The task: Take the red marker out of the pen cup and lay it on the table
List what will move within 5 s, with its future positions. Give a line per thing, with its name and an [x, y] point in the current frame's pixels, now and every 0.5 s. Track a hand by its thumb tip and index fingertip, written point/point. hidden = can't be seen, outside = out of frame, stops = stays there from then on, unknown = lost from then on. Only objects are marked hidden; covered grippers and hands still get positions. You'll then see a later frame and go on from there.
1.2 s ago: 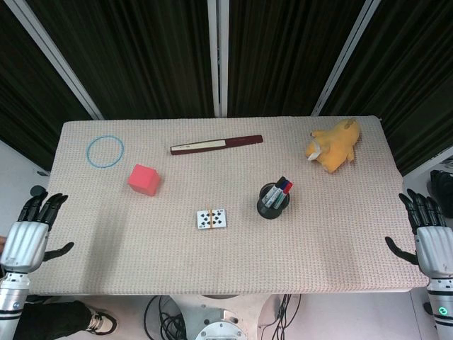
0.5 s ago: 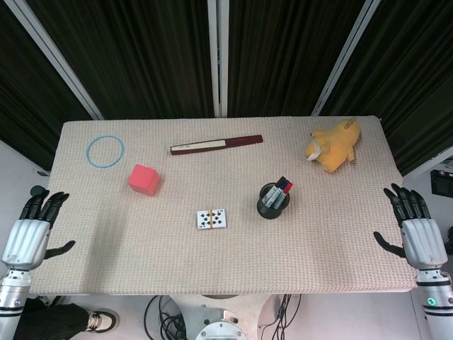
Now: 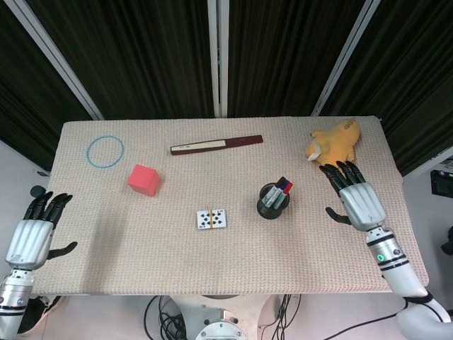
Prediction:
red-capped marker: [282, 196] [282, 196] [282, 196] [282, 196] [282, 196] [282, 196] [283, 197] [287, 194] [302, 210] [323, 239] [312, 227]
left robot hand: [76, 243]/[72, 195] [71, 242]/[65, 195] [68, 242]/[61, 195] [68, 243]/[61, 196] stops
right robot hand: [327, 208]/[320, 166] [295, 198]/[284, 165] [288, 194]/[279, 173] [288, 194]/[281, 178] [289, 194]/[283, 180] [289, 193]/[284, 182] [290, 191]/[285, 183] [296, 188]/[291, 182] [311, 204]/[307, 197] [332, 232]/[327, 225] [325, 222]/[321, 186]

